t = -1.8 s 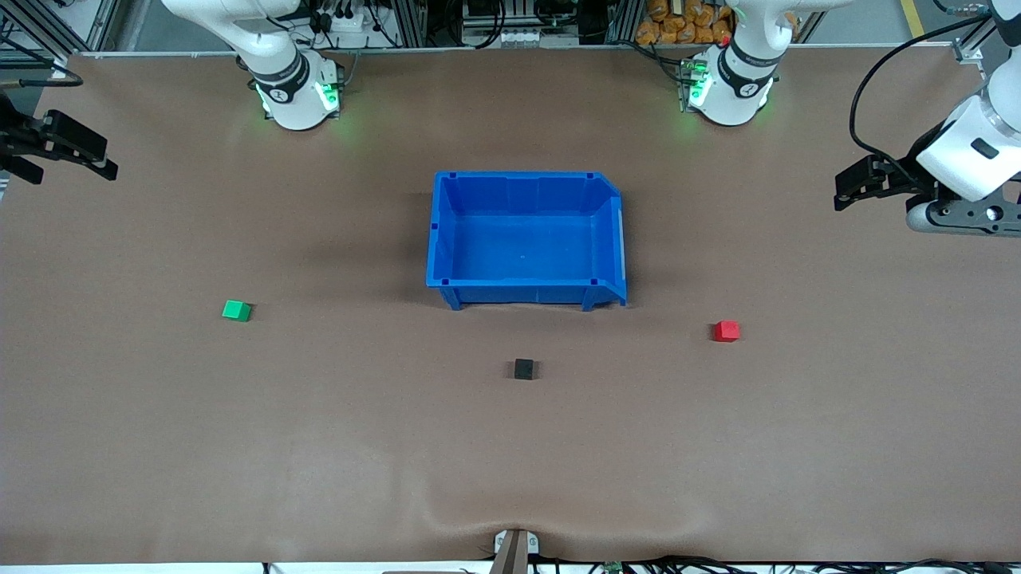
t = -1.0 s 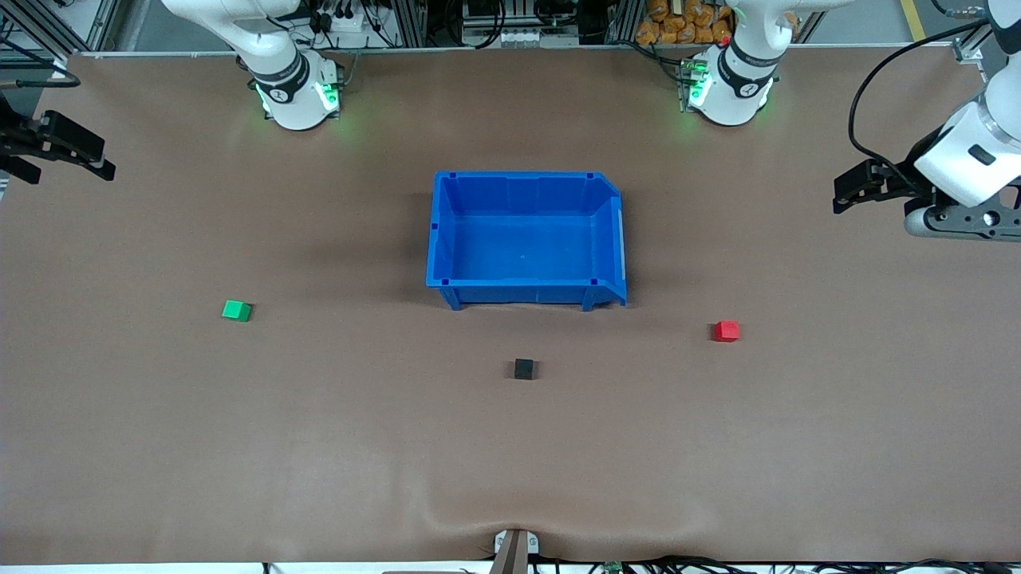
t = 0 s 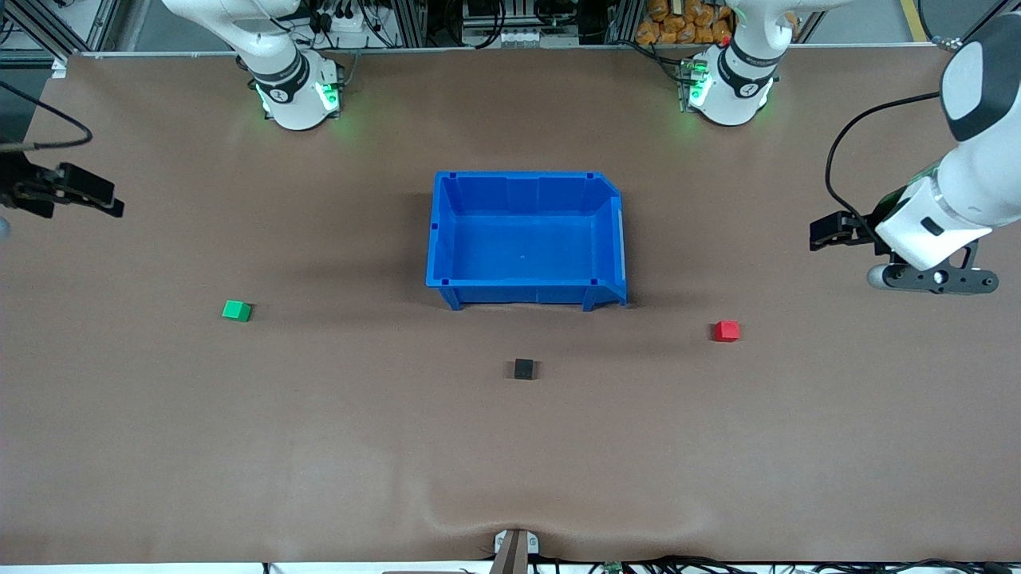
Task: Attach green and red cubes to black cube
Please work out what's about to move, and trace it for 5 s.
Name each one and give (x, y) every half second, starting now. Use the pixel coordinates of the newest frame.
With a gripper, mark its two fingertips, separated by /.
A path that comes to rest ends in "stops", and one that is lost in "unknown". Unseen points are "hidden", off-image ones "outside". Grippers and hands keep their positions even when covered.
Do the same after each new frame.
red cube: (726, 332) (726, 332) (726, 332) (726, 332) (726, 332) hidden hidden hidden hidden (717, 336) (700, 344)
robot's left gripper: (817, 250)/(878, 254) (791, 281)/(847, 285) (763, 311)/(814, 315) (724, 324)/(771, 328) (714, 333)/(758, 336) (708, 334)/(750, 337) (703, 337)/(745, 340) (702, 338)/(743, 341) (706, 338)/(734, 340) (710, 350)/(727, 347) (700, 357)/(716, 349)
robot's right gripper: (56, 211)/(120, 210) (69, 224)/(131, 224) (82, 251)/(141, 252) (109, 289)/(162, 292) (136, 311)/(184, 315) (158, 318)/(203, 323) (180, 321)/(222, 325) (196, 322)/(234, 326) (216, 316)/(246, 320) (226, 316)/(242, 318) (225, 325)/(241, 331)

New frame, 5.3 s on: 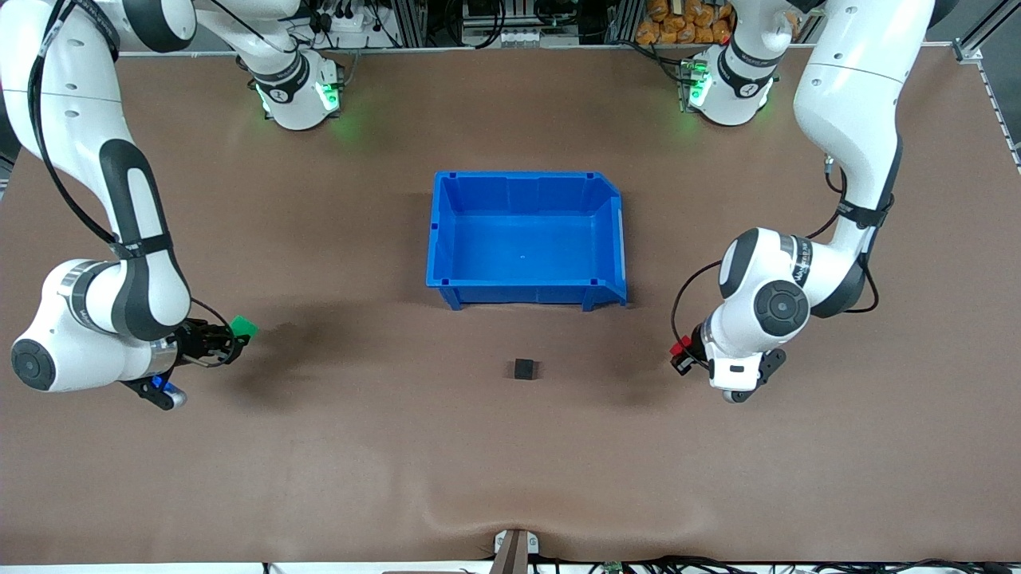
green cube: (242, 327) (266, 336) (301, 346) (334, 357) (359, 365) (387, 372) (405, 378) (433, 381) (461, 384) (483, 382) (499, 376)
red cube: (681, 348) (651, 354) (600, 367) (565, 370) (547, 371) stops
robot's left gripper: (681, 360)/(695, 348) (653, 360)/(660, 344) (604, 375)/(606, 357) (567, 377)/(567, 359) (551, 378)/(551, 360) (545, 377)/(545, 360) (543, 381)/(543, 352) (548, 399)/(547, 355) (623, 434)/(615, 382) (741, 428)/(738, 369) (806, 363)/(815, 310)
robot's right gripper: (232, 330)/(246, 338) (257, 333)/(269, 345) (291, 343)/(301, 358) (324, 350)/(331, 367) (352, 358)/(356, 376) (381, 365)/(383, 384) (400, 372)/(400, 390) (429, 376)/(429, 394) (456, 381)/(454, 399) (480, 376)/(478, 394) (495, 367)/(493, 385)

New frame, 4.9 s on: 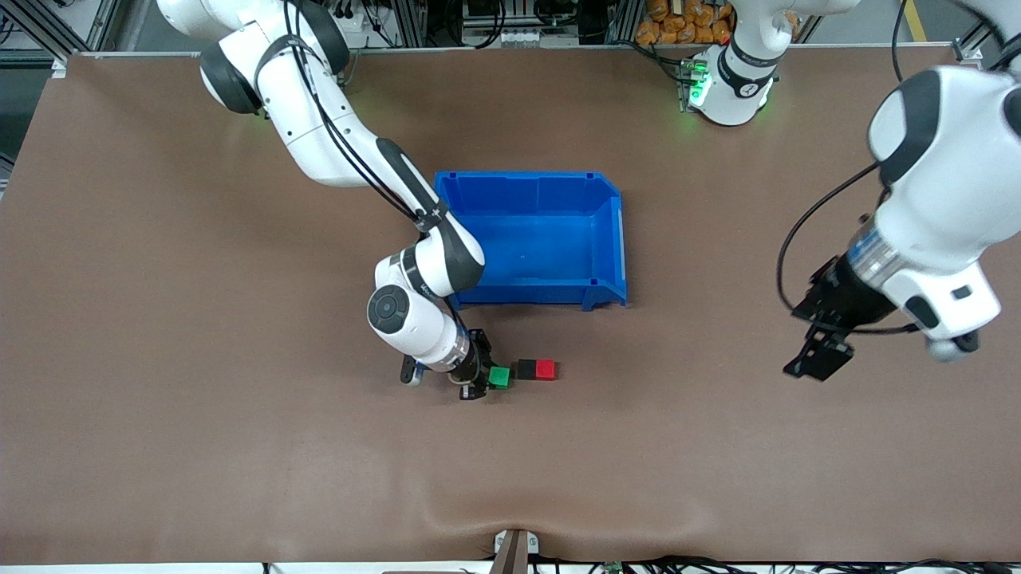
robot's left gripper: (797, 370)/(805, 316) (843, 318)/(867, 275) (830, 254)/(879, 228) (836, 207)/(899, 202) (838, 183)/(906, 189) (843, 180)/(913, 188) (845, 180)/(916, 187) (843, 181)/(914, 188) (841, 182)/(912, 190) (858, 187)/(929, 193) (884, 187)/(954, 189)
robot's right gripper: (494, 368)/(492, 385) (503, 361)/(501, 378) (504, 350)/(501, 384) (489, 360)/(483, 402) (463, 384)/(451, 428) (428, 406)/(411, 452) (386, 409)/(372, 457) (344, 402)/(336, 453) (294, 394)/(291, 447) (242, 373)/(248, 425) (192, 346)/(206, 394)

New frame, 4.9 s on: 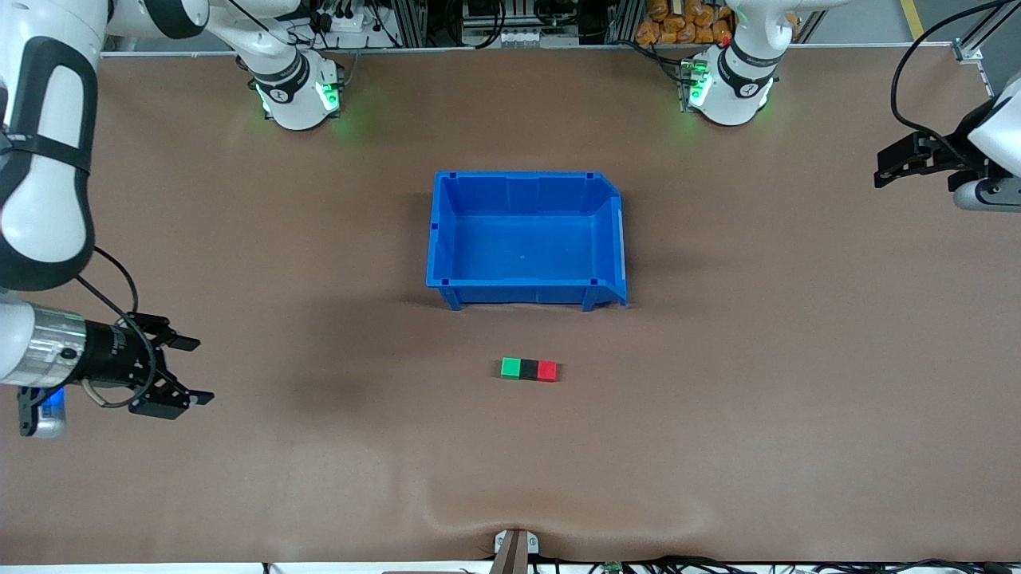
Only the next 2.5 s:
robot's right gripper: (197, 347)/(210, 396) (148, 319)/(172, 360) (93, 275)/(135, 305) (66, 231)/(122, 255) (62, 201)/(125, 218) (52, 192)/(115, 202)

